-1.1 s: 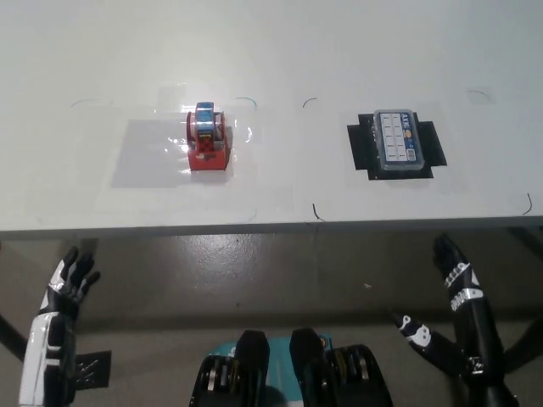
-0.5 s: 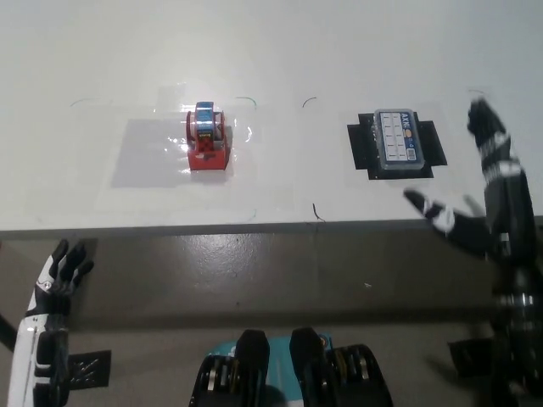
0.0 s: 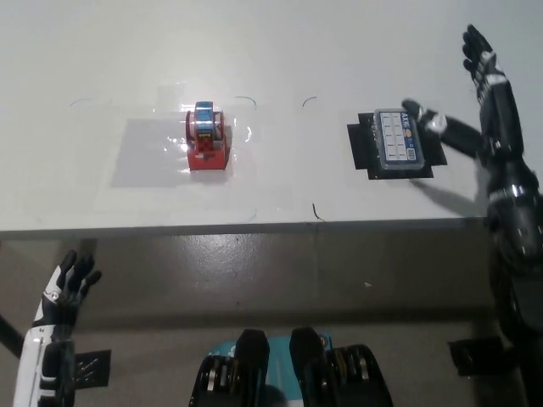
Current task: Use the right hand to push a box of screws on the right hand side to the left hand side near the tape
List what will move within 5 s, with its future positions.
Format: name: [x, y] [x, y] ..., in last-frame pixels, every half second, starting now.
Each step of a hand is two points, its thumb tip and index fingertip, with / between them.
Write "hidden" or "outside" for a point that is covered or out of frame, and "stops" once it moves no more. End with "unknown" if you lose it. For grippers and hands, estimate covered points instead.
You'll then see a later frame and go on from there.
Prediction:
clear plastic box of screws: [399, 139] [399, 139] [399, 139] [346, 147] [279, 161] [253, 169] stops
left robot hand: [52, 346]/[72, 252] [59, 366]/[78, 274] [64, 379]/[81, 288] [65, 379]/[81, 287] [65, 385]/[81, 293] [65, 393]/[79, 300] [65, 395]/[78, 302] [66, 382]/[80, 293] [75, 349]/[81, 270] [73, 319]/[74, 252] [66, 305]/[69, 253]
right robot hand: [405, 103]/[471, 26] [389, 105]/[440, 63] [384, 124]/[434, 92] [328, 126]/[376, 101] [268, 131]/[314, 116] [250, 129]/[295, 126] [262, 124]/[309, 123] [332, 155]/[382, 144] [420, 269]/[484, 226] [424, 327]/[493, 265] [403, 321]/[468, 255]

